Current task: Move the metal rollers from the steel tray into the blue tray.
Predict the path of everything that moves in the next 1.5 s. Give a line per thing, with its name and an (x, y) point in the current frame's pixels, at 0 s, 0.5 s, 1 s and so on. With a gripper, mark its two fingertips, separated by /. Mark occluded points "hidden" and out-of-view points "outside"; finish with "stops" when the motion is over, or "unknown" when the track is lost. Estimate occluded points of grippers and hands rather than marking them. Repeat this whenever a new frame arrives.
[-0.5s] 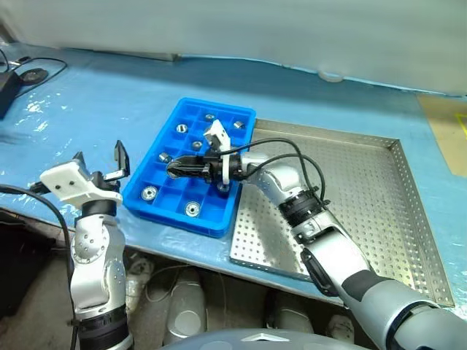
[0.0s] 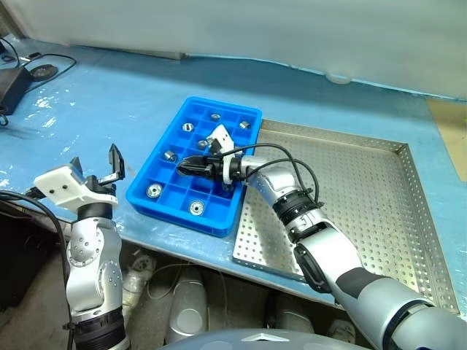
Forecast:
metal roller: (181, 171) (174, 177) hidden (139, 194)
left gripper: (77, 157)/(113, 144) (145, 122)/(177, 122) (210, 116)/(236, 128) (240, 129)/(263, 145)
right gripper: (177, 170)/(179, 163) (213, 146)/(223, 137) (262, 143)/(280, 133) (291, 147)/(313, 138)

